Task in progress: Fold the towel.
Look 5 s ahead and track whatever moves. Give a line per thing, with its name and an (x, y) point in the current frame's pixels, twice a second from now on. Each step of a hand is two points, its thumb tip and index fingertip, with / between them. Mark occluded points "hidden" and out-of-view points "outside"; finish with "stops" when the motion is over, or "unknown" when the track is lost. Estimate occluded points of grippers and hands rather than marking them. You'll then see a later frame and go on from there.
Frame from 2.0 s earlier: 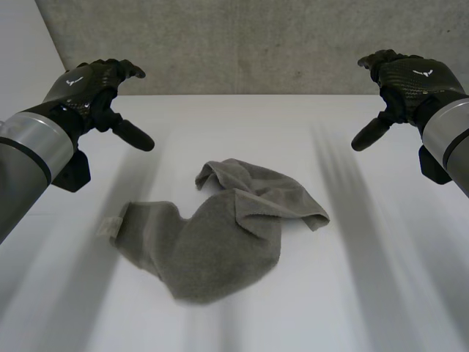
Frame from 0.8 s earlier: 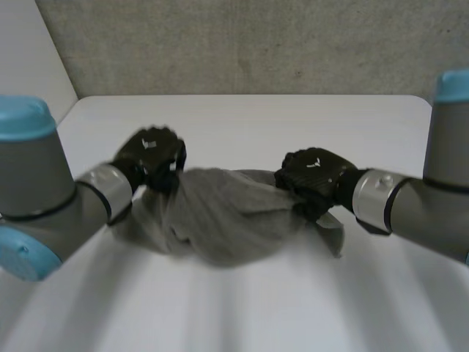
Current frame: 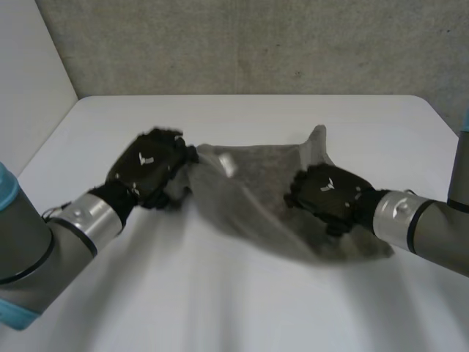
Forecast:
gray towel: (273, 198) (268, 202) (268, 202) (266, 201) (261, 199) (255, 197) stops
left hand: (180, 189)/(196, 157) (196, 232)/(232, 171) (212, 214)/(230, 177) (210, 214)/(221, 193) (192, 227)/(204, 212) (156, 245)/(177, 211) (162, 231)/(185, 187) (181, 230)/(210, 174) (188, 245)/(228, 186) (221, 240)/(246, 208) (215, 232)/(226, 219)
right hand: (326, 229)/(287, 199) (327, 249)/(300, 179) (313, 282)/(288, 210) (302, 280)/(283, 228) (299, 250)/(287, 226) (322, 206)/(311, 185) (326, 201)/(316, 182) (322, 212)/(313, 194) (320, 216)/(311, 198) stops

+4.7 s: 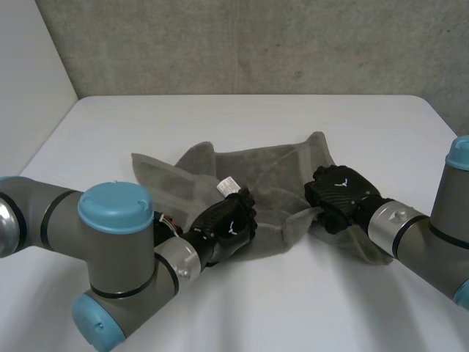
gray towel: (257, 200) (255, 201) (253, 202) (253, 202) (253, 202) (253, 200) (253, 167) (250, 92) (260, 85) (269, 183) (268, 186)
left hand: (242, 233)/(254, 219) (198, 232)/(207, 219) (154, 230)/(160, 220) (145, 223)/(161, 202) (176, 249)/(200, 215) (178, 241)/(194, 215) (167, 175)/(176, 160) (145, 53)/(152, 46) outside (178, 213)/(190, 184) (176, 225)/(194, 192)
right hand: (320, 219)/(311, 202) (320, 219)/(311, 202) (319, 219)/(310, 202) (319, 219)/(310, 202) (319, 220)/(310, 202) (319, 220)/(310, 203) (320, 220)/(311, 202) outside outside (316, 217)/(300, 199) (327, 213)/(313, 195)

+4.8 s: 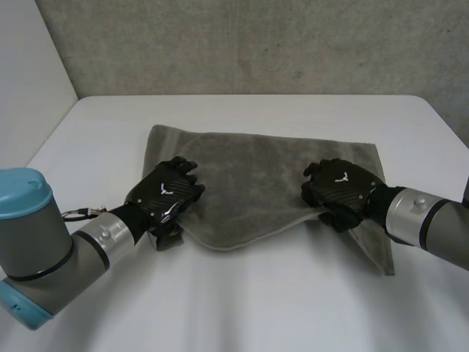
gray towel: (267, 188) (269, 184) (271, 181) (274, 187) (276, 192) (277, 188) (272, 193) (269, 191) (276, 197) stops
left hand: (178, 231)/(198, 197) (173, 216)/(188, 186) (167, 200)/(178, 176) (167, 194)/(176, 171) (157, 177)/(163, 155) (131, 154)/(130, 134) (138, 176)/(136, 156) (138, 177)/(136, 157) stops
right hand: (322, 219)/(307, 200) (333, 205)/(321, 188) (343, 191)/(335, 175) (345, 229)/(337, 180) (351, 268)/(343, 196) (360, 274)/(348, 209) (379, 268)/(364, 228) (375, 252)/(365, 232) (387, 223)/(377, 203) (393, 261)/(381, 230) (396, 282)/(380, 251)

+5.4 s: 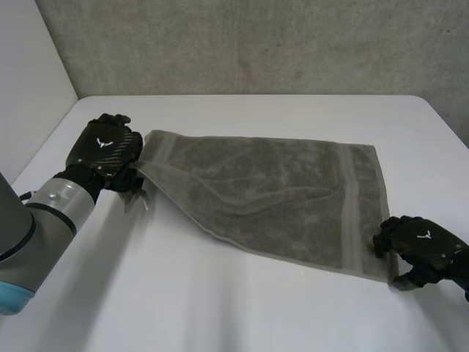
gray towel: (276, 197) (278, 198) (278, 198) (278, 198) (278, 198) (278, 198) (278, 198) (277, 198) (277, 197) (268, 190) (271, 197)
left hand: (140, 180)/(138, 160) (140, 180)/(138, 160) (140, 180)/(138, 160) (140, 180)/(138, 160) (140, 180)/(138, 160) (140, 180)/(138, 160) (140, 180)/(138, 160) (140, 180)/(138, 160) (140, 180)/(138, 160) (140, 180)/(138, 160) (152, 193)/(157, 175)
right hand: (395, 283)/(379, 254) (396, 254)/(385, 236) (388, 265)/(368, 226) (391, 280)/(372, 248) (399, 286)/(383, 257) (398, 285)/(384, 259) (398, 283)/(386, 261) (395, 278)/(385, 259) (389, 267)/(380, 251) (389, 231)/(379, 216) (397, 202)/(385, 184)

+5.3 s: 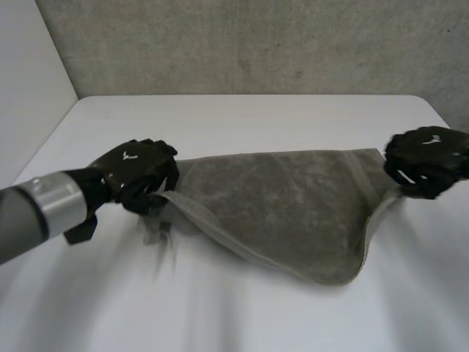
gray towel: (276, 205) (275, 133) (276, 121) (278, 185) (278, 184) (278, 183) (278, 183) (278, 182) (278, 188) stops
left hand: (161, 202)/(171, 187) (169, 124)/(176, 109) (171, 124)/(180, 109) (168, 213)/(180, 198) (170, 188)/(180, 173) (172, 163)/(181, 148) (172, 158)/(180, 144) (171, 158)/(178, 144) (164, 176)/(185, 119) (159, 179)/(185, 114) (161, 199)/(187, 136)
right hand: (402, 191)/(388, 172) (400, 114)/(392, 96) (406, 111)/(398, 93) (418, 191)/(404, 173) (403, 159)/(392, 142) (389, 126)/(380, 110) (383, 128)/(376, 111) (378, 138)/(372, 120) (382, 139)/(372, 81) (383, 164)/(361, 106) (390, 189)/(368, 142)

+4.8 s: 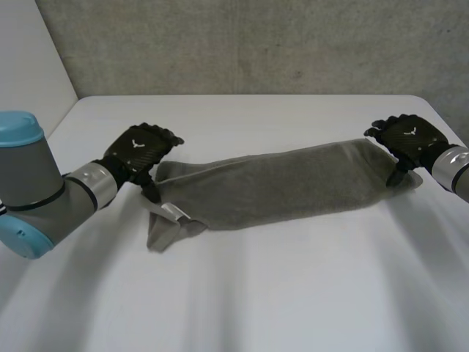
gray towel: (277, 188) (277, 188) (277, 188) (277, 188) (277, 188) (277, 188) (281, 192) (288, 199) (290, 200) (290, 200) (292, 197)
left hand: (157, 201)/(182, 142) (168, 196)/(193, 128) (122, 164)/(142, 104) (173, 228)/(198, 165) (171, 240)/(192, 183) (159, 241)/(174, 187) (140, 235)/(150, 181) (129, 224)/(141, 172) (153, 230)/(162, 176) (170, 232)/(166, 182) (122, 216)/(122, 159)
right hand: (390, 185)/(365, 133) (391, 196)/(374, 154) (395, 194)/(379, 155) (396, 194)/(379, 156) (395, 196)/(383, 160) (400, 189)/(391, 161) (421, 184)/(412, 167) (440, 200)/(432, 183) (439, 210)/(430, 192) (437, 213)/(427, 194) (450, 205)/(442, 186)

